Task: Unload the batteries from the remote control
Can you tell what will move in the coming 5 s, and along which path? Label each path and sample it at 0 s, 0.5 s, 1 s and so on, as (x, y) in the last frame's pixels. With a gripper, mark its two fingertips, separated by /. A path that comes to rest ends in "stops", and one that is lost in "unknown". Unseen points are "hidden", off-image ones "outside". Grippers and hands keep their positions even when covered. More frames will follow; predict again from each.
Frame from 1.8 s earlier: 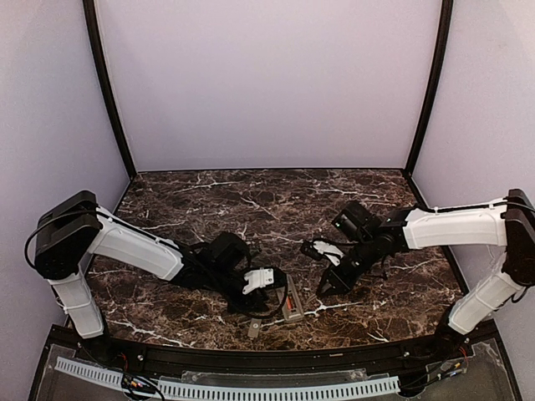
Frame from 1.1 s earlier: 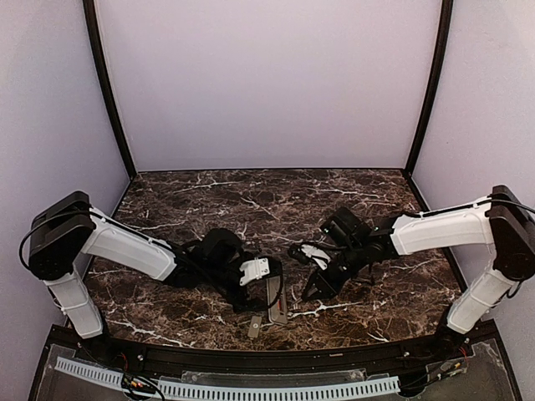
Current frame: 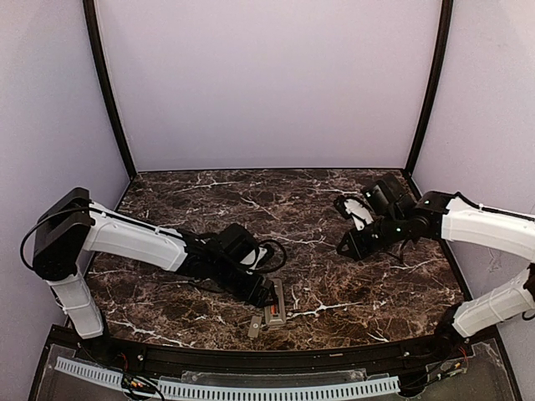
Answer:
gray remote control: (274, 302) (277, 303) (280, 304) (280, 304) (280, 304) (280, 304) (282, 304) (294, 299) (305, 294) stops
orange battery: (273, 307) (272, 306) (273, 303) (273, 303) (273, 303) (273, 303) (275, 303) (286, 298) (299, 293) stops
clear-handled screwdriver: (340, 249) (353, 239) (360, 233) (358, 234) (356, 236) (357, 235) (355, 236) (341, 255) (328, 274) (325, 277) (322, 278)
robot's left gripper: (254, 292)/(276, 301) (287, 292)/(307, 301) (261, 257)/(286, 280) (226, 293)/(242, 321) (252, 293)/(262, 319) (256, 300)/(263, 324) (260, 302)/(265, 318) (283, 292)/(288, 308) (286, 291)/(291, 307) stops
robot's right gripper: (339, 250)/(342, 249) (354, 241)/(357, 239) (359, 232)/(363, 231) (355, 236)/(358, 236) (355, 236)/(358, 236) (355, 234)/(359, 234) (353, 236)/(356, 236) (340, 252)/(343, 251) (328, 274)/(331, 273) (323, 280)/(326, 279) (321, 280)/(325, 278)

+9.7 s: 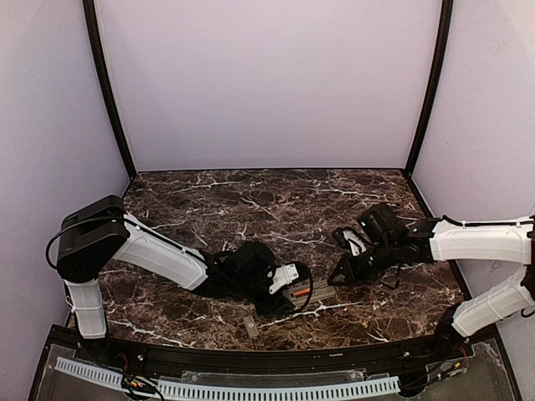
gray remote control: (309, 292) (312, 292) (315, 290) (318, 287) (319, 287) (319, 287) (320, 286) stops
orange battery: (302, 292) (304, 291) (308, 290) (312, 287) (313, 287) (313, 287) (314, 287) (316, 285) (316, 284) stops
robot's left gripper: (288, 292)/(293, 308) (288, 292)/(294, 307) (292, 291)/(300, 306) (296, 290)/(305, 304) (297, 289)/(306, 303) (297, 290)/(307, 303) (298, 291)/(308, 304) (301, 289)/(310, 303) stops

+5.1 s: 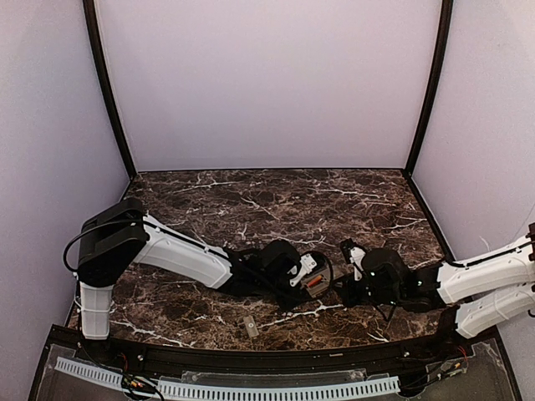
gray remote control: (320, 282) (318, 280) (319, 280) (324, 285) (326, 288) (322, 281) (301, 265) (255, 243) (201, 240) (194, 250) (197, 251)
orange battery: (314, 281) (311, 279) hidden (294, 229) (304, 217) (310, 207) (314, 200) (317, 196) (316, 197) stops
clear-handled screwdriver: (334, 286) (329, 285) (326, 288) (329, 290) (333, 283) (341, 272) (345, 245) (341, 224) (334, 221) stops
robot's left gripper: (300, 286)/(309, 300) (298, 284)/(308, 298) (302, 285)/(310, 299) (307, 290)/(315, 303) (309, 291)/(317, 305) (300, 286)/(309, 299) (279, 266)/(289, 279) (231, 248)/(244, 259) (182, 253)/(198, 258) (176, 269)/(192, 272) (183, 266)/(199, 267)
robot's right gripper: (329, 285)/(332, 284) (323, 283)/(326, 282) (317, 289)/(320, 286) (326, 291)/(329, 289) (329, 278)/(333, 276) (339, 271)/(342, 269) (345, 242)/(349, 241) (341, 221)/(344, 221) (334, 222)/(337, 221) stops

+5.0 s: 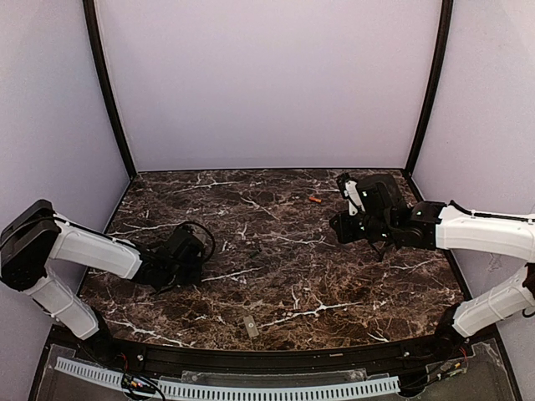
clear-handled screwdriver: (332, 221) (330, 221) (317, 224) (296, 239) (285, 251) (282, 253) (269, 251) (250, 248) (241, 256) (238, 259) (238, 259)
robot's left gripper: (183, 266)/(200, 267) (182, 261)/(208, 264) (188, 239)/(216, 250) (253, 238)/(264, 261) (277, 250)/(279, 261) (280, 259)/(281, 262) (272, 260)/(272, 262) (243, 254)/(244, 255) (228, 262)/(230, 263) (229, 264)/(233, 266) (227, 264)/(235, 267)
robot's right gripper: (332, 221)/(335, 221) (330, 221)/(334, 220) (315, 223)/(318, 222) (294, 240)/(296, 239) (284, 252)/(286, 251) (281, 254)/(282, 253) (279, 245)/(293, 239) (292, 219)/(320, 211) (298, 217)/(327, 210) (301, 222)/(330, 214) (303, 220)/(333, 212)

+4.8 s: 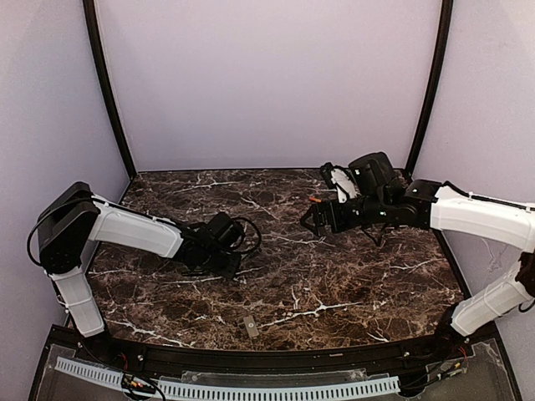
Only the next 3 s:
robot's left gripper: (228, 264)/(235, 266) (218, 247)/(231, 252) (157, 209)/(176, 212) (122, 212)/(150, 215) (113, 216)/(143, 220) (119, 217)/(148, 220) (120, 216)/(149, 217)
robot's right gripper: (302, 221)/(331, 213) (312, 210)/(343, 201) (361, 183)/(394, 180) (385, 190)/(418, 191) (405, 196)/(437, 202) (405, 218)/(435, 217) (399, 206)/(427, 204)

